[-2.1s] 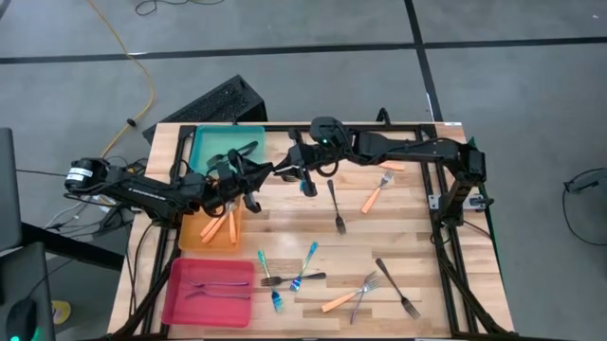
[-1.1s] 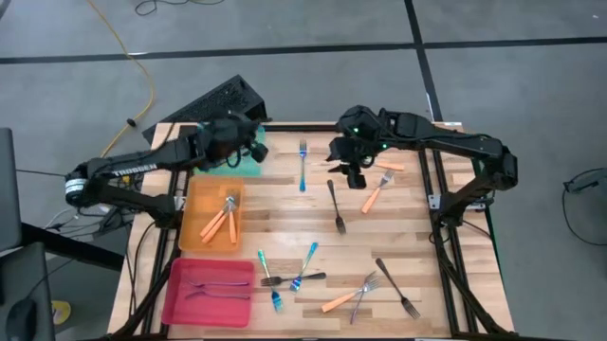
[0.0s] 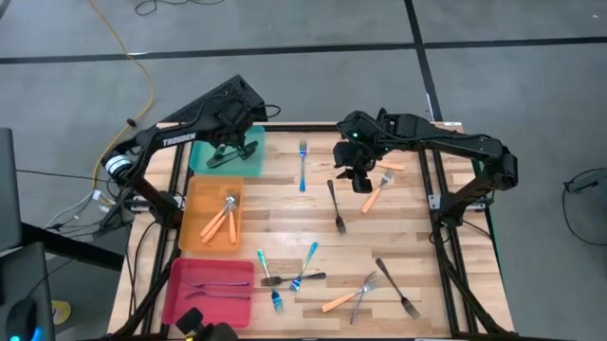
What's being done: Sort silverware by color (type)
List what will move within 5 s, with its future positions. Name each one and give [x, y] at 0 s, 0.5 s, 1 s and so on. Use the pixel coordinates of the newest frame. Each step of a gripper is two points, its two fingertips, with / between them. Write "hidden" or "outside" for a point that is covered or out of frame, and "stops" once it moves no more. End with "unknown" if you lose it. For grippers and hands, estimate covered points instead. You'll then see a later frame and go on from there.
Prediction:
robot's left gripper: [237, 136]/[237, 136] [232, 135]/[232, 135] [231, 142]/[231, 142] [234, 151]/[234, 151] [234, 152]/[234, 153] [233, 151]/[235, 156] [233, 135]/[237, 144] [262, 138]/[264, 149] [280, 205]/[276, 218] [291, 230]/[287, 244] [293, 234]/[289, 248]
robot's right gripper: [338, 179]/[336, 169] [338, 179]/[336, 169] [338, 179]/[336, 169] [338, 179]/[337, 170] [339, 180]/[337, 170] [341, 181]/[339, 171] [345, 182]/[343, 173] [372, 198]/[370, 188] [384, 237]/[384, 228] [381, 263]/[378, 253] [372, 276]/[367, 266]

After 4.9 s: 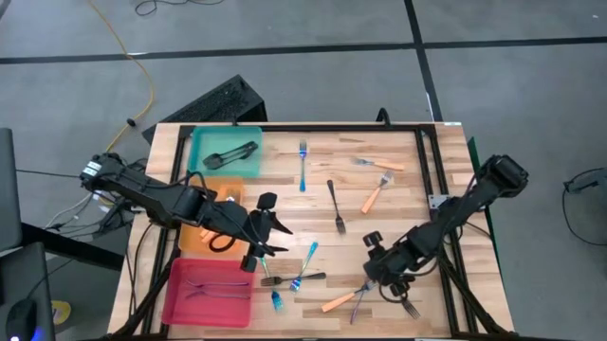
purple fork: [361, 296] [361, 296] [361, 296] [361, 296] [362, 296] [362, 292] [363, 270] [344, 228] [327, 206] [308, 206] [299, 209]
robot's left gripper: [292, 234]/[289, 248] [293, 234]/[289, 248] [293, 234]/[289, 248] [293, 234]/[289, 248] [293, 233]/[289, 248] [293, 233]/[289, 247] [293, 231]/[290, 245] [303, 220]/[302, 234] [289, 193]/[290, 207] [294, 193]/[295, 207] [296, 196]/[297, 210]
robot's right gripper: [374, 275]/[369, 265] [369, 274]/[364, 265] [370, 276]/[365, 267] [370, 277]/[366, 268] [371, 278]/[366, 268] [373, 276]/[370, 269] [367, 263]/[367, 263] [340, 217]/[340, 216] [327, 199]/[327, 199] [306, 202]/[306, 202] [293, 209]/[292, 208]

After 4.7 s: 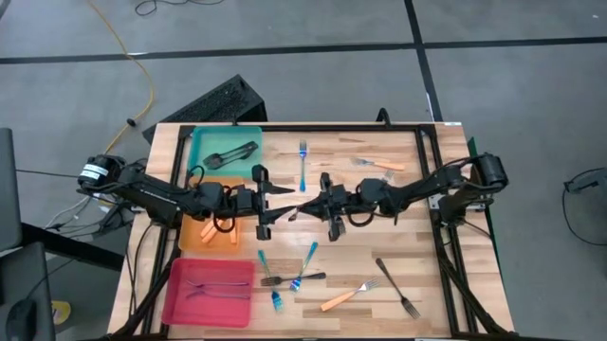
purple fork: [299, 208] [300, 210] [300, 212] [302, 204] [296, 204] [294, 205] [294, 204] [293, 204] [293, 204] [292, 192] [286, 189]
robot's left gripper: [295, 193]/[296, 207] [296, 195]/[296, 209] [296, 195]/[297, 209] [296, 197]/[297, 211] [296, 196]/[297, 210] [296, 196]/[297, 208] [297, 199]/[297, 203] [297, 195]/[297, 203] [297, 201]/[297, 201] [296, 192]/[296, 192] [289, 192]/[289, 192]
robot's right gripper: [297, 208]/[297, 207] [295, 207]/[295, 206] [297, 203]/[297, 202] [305, 193]/[305, 193] [296, 203]/[296, 202] [296, 200]/[296, 200] [296, 201]/[296, 200] [296, 201]/[296, 201] [296, 202]/[296, 201] [297, 206]/[296, 197] [303, 215]/[302, 204]

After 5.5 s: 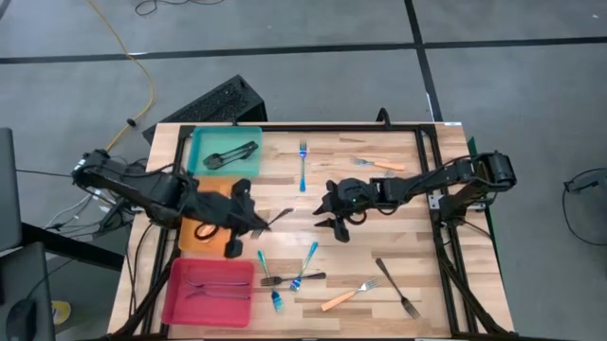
purple fork: [271, 224] [252, 243] [233, 263] [216, 278] stops
robot's left gripper: [268, 227]/[268, 227] [230, 265]/[230, 265] [207, 277]/[207, 277] [209, 280]/[209, 280] [212, 278]/[212, 278] [213, 279]/[213, 279] [214, 277]/[212, 282] [211, 277]/[209, 287] [218, 270]/[216, 280] [269, 239]/[269, 250] [281, 230]/[280, 240]
robot's right gripper: [315, 226]/[313, 215] [315, 229]/[314, 218] [316, 229]/[314, 218] [316, 229]/[314, 218] [315, 229]/[314, 218] [316, 229]/[314, 218] [316, 230]/[314, 219] [316, 230]/[315, 219] [316, 230]/[315, 219] [324, 227]/[324, 216] [351, 218]/[349, 207]

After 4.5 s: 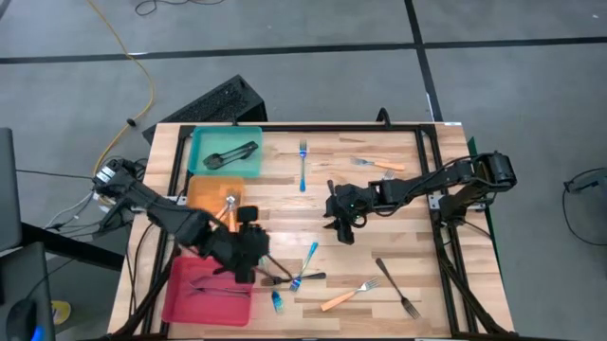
wooden-handled fork: [377, 192] [377, 192] [377, 192] [377, 193] [377, 193] hidden [325, 175] [314, 187] [304, 193] stops
robot's left gripper: [269, 239]/[269, 250] [281, 230]/[280, 240] [282, 234]/[279, 245] [280, 225]/[279, 235] [279, 222]/[278, 233] [279, 220]/[279, 230] [288, 207]/[288, 218] [297, 194]/[298, 205] [304, 196]/[305, 206] stops
robot's right gripper: [324, 227]/[324, 216] [351, 218]/[349, 207] [372, 197]/[367, 188] [377, 198]/[372, 189] [379, 203]/[374, 195] [376, 201]/[374, 198] [329, 176]/[329, 172] [312, 187]/[312, 182] [302, 195]/[302, 191] stops

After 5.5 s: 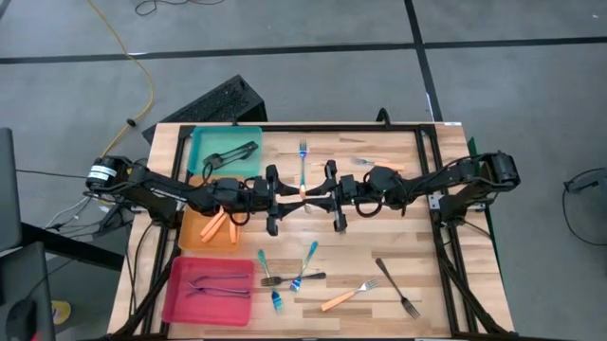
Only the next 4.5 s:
wooden-handled fork: [304, 197] [304, 197] [304, 196] [304, 195] [304, 192] [297, 181] [256, 165] [228, 186] [214, 205] [219, 207]
robot's left gripper: [305, 192]/[305, 202] [304, 188]/[306, 203] [304, 184]/[306, 200] [308, 185]/[310, 200] [309, 192]/[309, 193] [301, 181]/[302, 183] [257, 175]/[258, 176] [227, 195]/[228, 195] [215, 210]/[217, 210] [223, 206]/[224, 206]
robot's right gripper: [303, 200]/[302, 195] [303, 199]/[302, 194] [303, 197]/[302, 193] [302, 197]/[302, 192] [302, 197]/[301, 189] [311, 188]/[310, 177] [334, 186]/[334, 176] [335, 197]/[335, 187] [330, 206]/[330, 197] [325, 205]/[325, 196]

